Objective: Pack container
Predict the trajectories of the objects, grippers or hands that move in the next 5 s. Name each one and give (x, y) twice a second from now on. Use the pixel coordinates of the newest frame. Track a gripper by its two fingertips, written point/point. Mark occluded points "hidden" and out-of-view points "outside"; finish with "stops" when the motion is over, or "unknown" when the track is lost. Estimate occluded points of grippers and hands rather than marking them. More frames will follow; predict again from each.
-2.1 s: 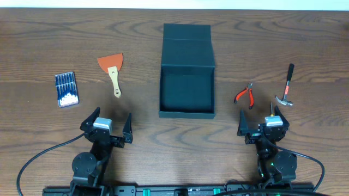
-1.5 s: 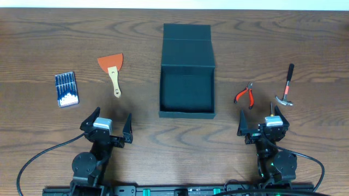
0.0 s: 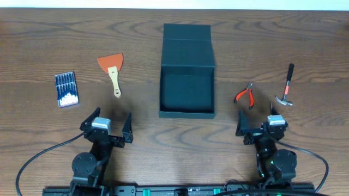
robot's right gripper: (240, 111)/(269, 109) (250, 104)/(282, 105) (255, 95)/(285, 102) (251, 91)/(279, 95) (250, 102)/(277, 106) (247, 103)/(271, 107) (246, 97)/(270, 99) (245, 99)/(266, 100) (247, 98)/(262, 99) (244, 100)/(259, 100) (247, 100)/(258, 101)

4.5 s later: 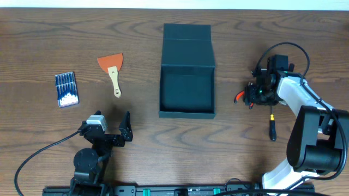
red-handled pliers: (245, 95) (246, 95) (246, 95) (246, 96) (246, 96) (231, 88) (206, 79) (196, 80) (195, 88) (195, 96) (195, 98)
robot's right gripper: (244, 100)/(259, 100) (247, 100)/(258, 101) (251, 101)/(253, 101) (252, 101)/(252, 101) (251, 104)/(251, 104) (253, 84)/(253, 84) (209, 73)/(209, 73) (201, 87)/(201, 87) (200, 99)/(200, 98) (197, 101)/(201, 96) (200, 71)/(223, 57)

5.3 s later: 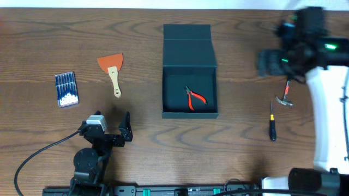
black and yellow screwdriver: (272, 123) (272, 123) (272, 123) (272, 123) (272, 123) (272, 123) (275, 123) (276, 123) (272, 116) (269, 107) (216, 82)
robot's right gripper: (263, 69)/(295, 71) (265, 110)/(295, 117) (262, 118)/(288, 126) (261, 119)/(284, 126) (262, 123)/(285, 129) (268, 123)/(281, 127) (271, 124)/(278, 126) (273, 125)/(275, 125) (273, 125)/(274, 125) (267, 115)/(268, 115) (219, 77)/(219, 77)

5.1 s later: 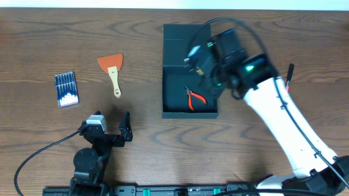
black and yellow screwdriver: (203, 76) (183, 90) (182, 98) (182, 106) stops
robot's right gripper: (205, 79)/(205, 79) (189, 94)/(189, 94) (186, 104)/(189, 96) (187, 103)/(192, 92) (208, 68)/(226, 51) (283, 76)/(313, 74) (275, 99)/(301, 92) (271, 104)/(294, 96) (271, 101)/(294, 94) (268, 106)/(288, 99) (270, 105)/(284, 100)

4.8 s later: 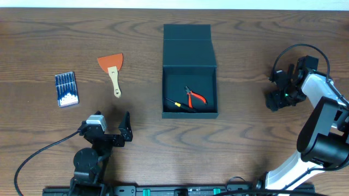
small claw hammer: (287, 86) (285, 86) hidden hidden hidden hidden hidden hidden hidden (214, 64) (199, 70)
robot's right gripper: (268, 106)/(286, 99) (272, 104)/(282, 101) (277, 103)/(280, 102) (278, 103)/(281, 103) (279, 103)/(281, 103) (278, 104)/(280, 104) (278, 105)/(279, 104) (275, 101)/(276, 101) (260, 86)/(261, 86) (206, 93)/(206, 93) (190, 90)/(190, 90)

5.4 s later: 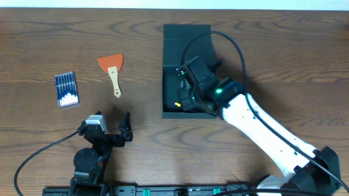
small claw hammer: (199, 77) hidden hidden (184, 90) stops
robot's left gripper: (101, 112)/(128, 113) (101, 112)/(128, 113) (102, 112)/(128, 113) (92, 114)/(121, 114) (91, 84)/(123, 83) (105, 73)/(133, 75) (97, 81)/(123, 78) (101, 85)/(125, 83) (104, 84)/(123, 81) stops
robot's right gripper: (184, 96)/(184, 95) (176, 107)/(176, 107) (171, 104)/(173, 103) (183, 65)/(210, 57) (237, 59)/(266, 65) (240, 78)/(268, 83) (246, 81)/(273, 88) (246, 81)/(273, 88) (246, 82)/(273, 89) (246, 84)/(273, 91) (246, 86)/(273, 92)

